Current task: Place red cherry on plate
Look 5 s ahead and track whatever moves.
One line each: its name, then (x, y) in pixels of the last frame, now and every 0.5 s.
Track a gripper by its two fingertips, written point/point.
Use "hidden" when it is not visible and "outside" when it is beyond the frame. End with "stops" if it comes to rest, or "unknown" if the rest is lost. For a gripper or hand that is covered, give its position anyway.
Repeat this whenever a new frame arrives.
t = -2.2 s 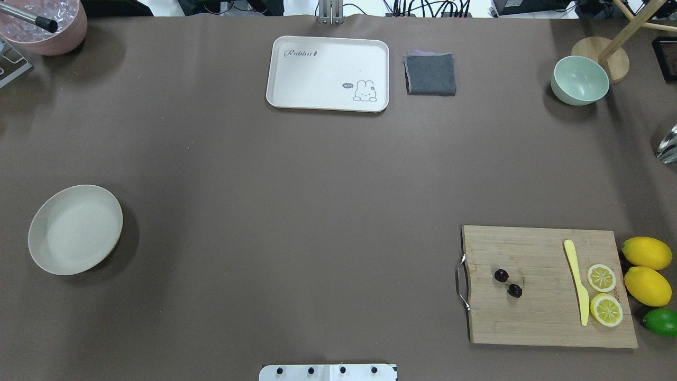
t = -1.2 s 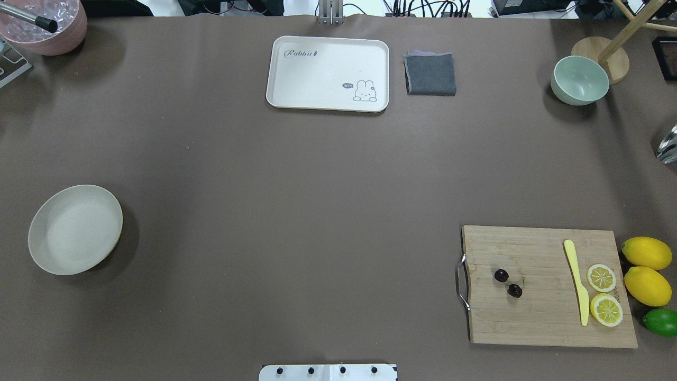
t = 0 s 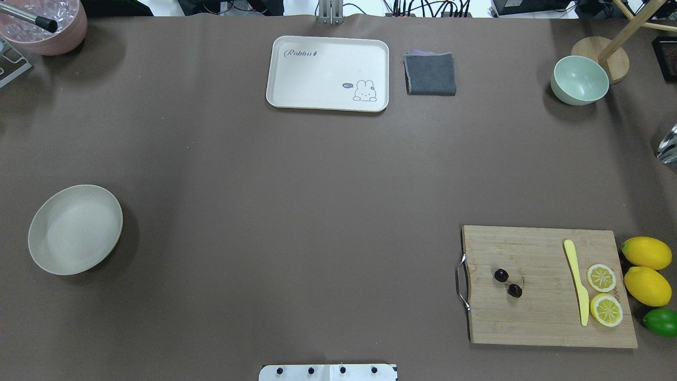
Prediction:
robot's left gripper: outside outside outside outside/(18, 159) (10, 160)/(31, 166) (9, 179)/(28, 186) (15, 193)/(36, 201) (23, 202)/(44, 210) (33, 213)/(52, 222) (40, 217)/(52, 223) (45, 222)/(46, 222)

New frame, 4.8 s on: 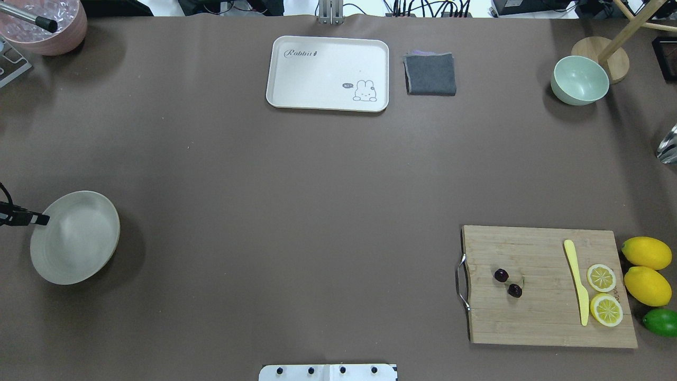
round cream plate: (75, 238) (80, 234) (120, 210) (186, 193) (261, 195) (306, 208) (326, 219) (328, 222) stops
robot's left gripper: (45, 221)/(47, 223) (47, 220)/(48, 220) (87, 202)/(87, 202) (150, 186)/(151, 185) (222, 190)/(223, 190) (262, 201)/(264, 201) (283, 212)/(285, 212) (287, 216)/(289, 216) (268, 209)/(298, 211) (213, 171)/(246, 172) (111, 149)/(140, 152)

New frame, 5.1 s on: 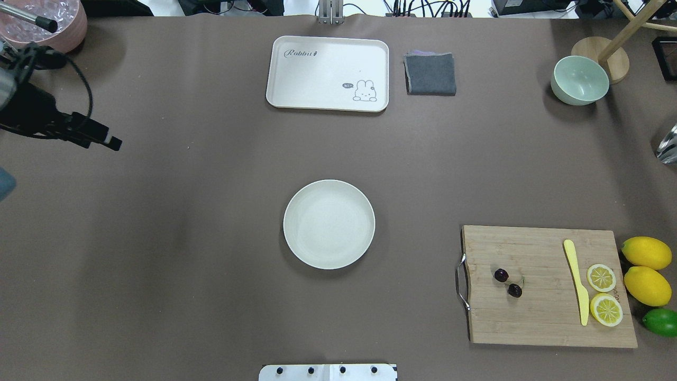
robot's left gripper: (90, 146)/(118, 149) (13, 141)/(35, 144) outside/(15, 149) (0, 141)/(20, 144) (4, 134)/(24, 138) (8, 130)/(27, 133) (10, 127)/(30, 129) stops
robot's right gripper: outside outside outside outside (639, 184)/outside (582, 228)/(633, 211) (541, 238)/(585, 224) (515, 256)/(556, 243) (501, 276)/(539, 264) (504, 283)/(540, 272) (501, 284)/(534, 275)

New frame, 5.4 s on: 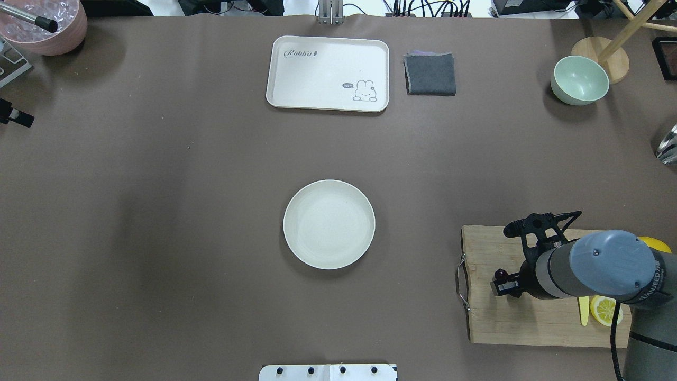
pair of dark red cherries: (509, 283) (506, 283) (503, 280) (529, 241) (509, 210) (469, 182) (420, 188) (368, 204) (328, 224) (328, 233) (330, 235)
robot's right gripper: (498, 286)/(526, 279) (503, 289)/(509, 287) (503, 283)/(509, 282) (529, 246)/(534, 245) (534, 193)/(540, 193) (478, 171)/(485, 170) (407, 197)/(414, 197) (355, 207)/(361, 207) (330, 223)/(335, 223) (328, 232)/(333, 232) (314, 225)/(344, 225)

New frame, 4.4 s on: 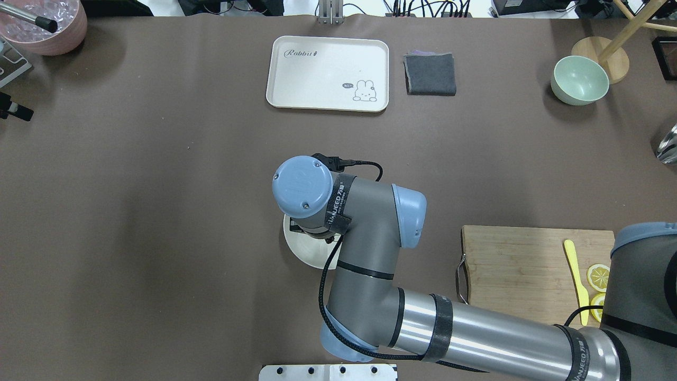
robot's left gripper: (6, 116)/(28, 119) (6, 116)/(28, 118) (7, 116)/(28, 119) (7, 117)/(30, 119) (5, 120)/(28, 121) outside/(18, 119) outside/(8, 115) outside outside outside outside
robot's right gripper: (328, 232)/(333, 232) (318, 229)/(342, 228) (319, 203)/(364, 205) (411, 189)/(461, 191) (541, 156)/(591, 150) (638, 123)/outside outside outside outside outside outside

